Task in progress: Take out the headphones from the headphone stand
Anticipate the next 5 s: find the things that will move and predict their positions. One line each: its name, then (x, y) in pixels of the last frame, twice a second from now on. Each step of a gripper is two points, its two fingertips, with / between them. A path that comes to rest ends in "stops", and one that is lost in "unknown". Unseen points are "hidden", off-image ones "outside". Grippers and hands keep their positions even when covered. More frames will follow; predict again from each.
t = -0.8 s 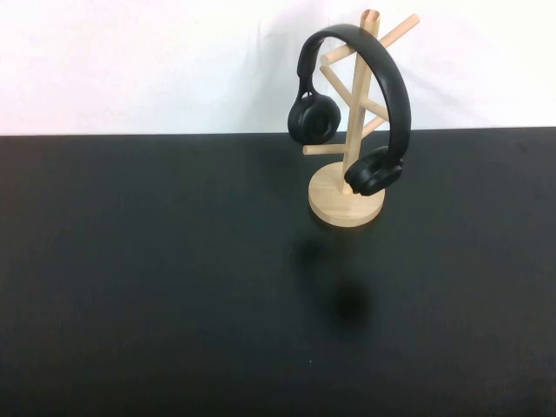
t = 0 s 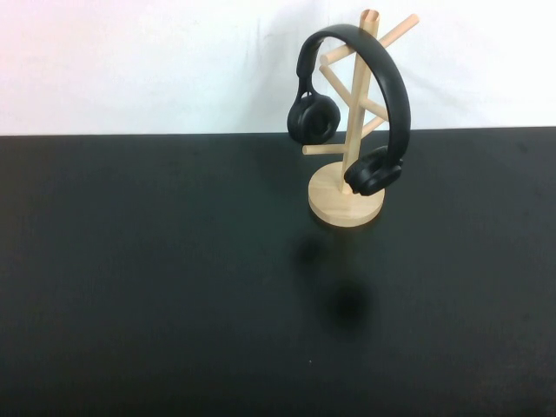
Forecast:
black headphones: (349, 109) (349, 109) (349, 109) (349, 109) (349, 109) (349, 109) (349, 109) (349, 109) (353, 109) (351, 91) (328, 154)
black robot gripper: outside outside outside outside outside outside (374, 120)/(353, 75) (356, 117)/(337, 76) (364, 84)/(361, 65) (382, 67)/(386, 54) (374, 131)/(382, 120)

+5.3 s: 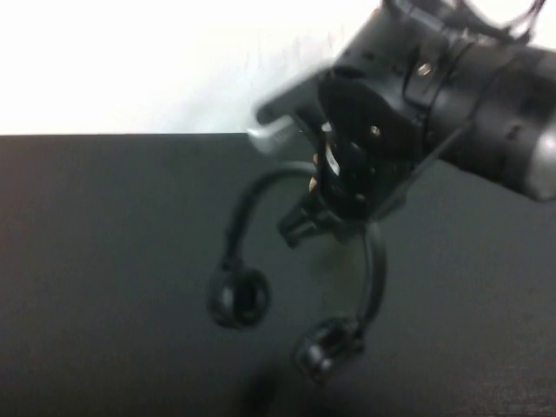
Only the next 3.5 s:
black headphones: (298, 271) (301, 308) (301, 329) stops
black robot gripper: (344, 240)/(355, 228) (347, 285)/(364, 271) (352, 291)/(383, 280) (391, 240)/(422, 233) (425, 187)/(453, 184) outside outside outside

